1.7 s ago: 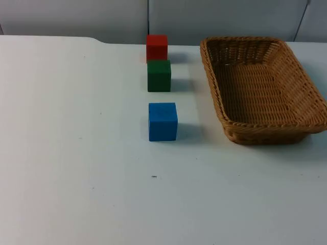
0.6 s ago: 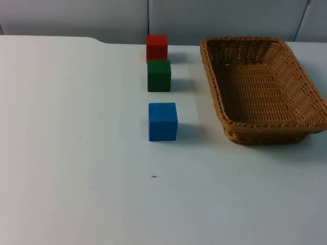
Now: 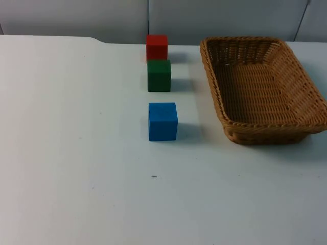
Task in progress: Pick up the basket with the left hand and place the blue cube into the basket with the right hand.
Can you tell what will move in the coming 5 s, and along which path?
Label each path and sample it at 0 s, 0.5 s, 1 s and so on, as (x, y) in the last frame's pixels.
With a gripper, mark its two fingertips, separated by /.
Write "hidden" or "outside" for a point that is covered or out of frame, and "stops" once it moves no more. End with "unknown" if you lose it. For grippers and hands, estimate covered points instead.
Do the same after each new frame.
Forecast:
brown wicker basket: (265, 90) (265, 90) (265, 90) (265, 90) (267, 89) (271, 88) (274, 89) (288, 95) (295, 75) (272, 29) (186, 32)
robot's left gripper: outside (180, 38)/(237, 17) (234, 71)/(292, 59) (227, 93)/(281, 87) (233, 108)/(285, 105) (217, 116)/(266, 117) (216, 125)/(262, 125) (239, 125)/(245, 125) (239, 97)/(246, 97) (207, 26)/(215, 24) (73, 58)/(80, 56)

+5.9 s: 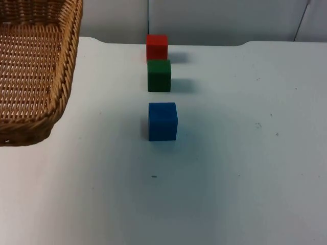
brown wicker basket: (8, 61) (18, 71) (21, 74) (20, 76) (19, 75) (19, 73) (19, 73) (24, 77) (26, 79) (23, 77) (20, 75)
blue cube: (163, 121) (163, 121) (163, 121) (163, 121) (163, 121) (163, 121) (161, 122) (163, 85) (146, 63) (102, 61) (57, 60)
robot's right gripper: outside outside outside (174, 43)/(224, 45) (144, 114)/(189, 115) (134, 116)/(176, 119) (144, 122)/(171, 123) (148, 113)/(172, 114) (143, 7)/(171, 9) outside outside/(35, 5)

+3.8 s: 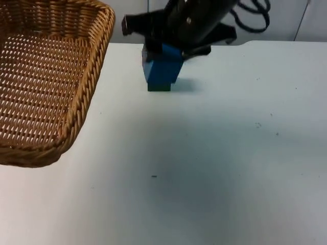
brown wicker basket: (28, 80) (25, 78) (21, 76) (18, 73) (17, 74) (16, 75) (15, 75) (18, 73) (37, 91) (47, 108) (50, 117)
blue cube: (163, 63) (119, 62) (75, 60) (31, 59) (32, 77) (30, 77) (29, 77) (32, 75) (54, 95) (64, 111) (68, 119)
robot's right gripper: (146, 61)/(172, 62) outside outside (5, 50)/(39, 45) (9, 75)/(41, 68) outside/(46, 18) outside outside outside outside outside

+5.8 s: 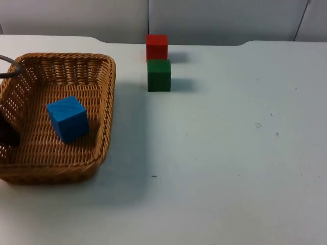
robot's left gripper: outside/(9, 148) outside outside outside outside outside outside outside stops

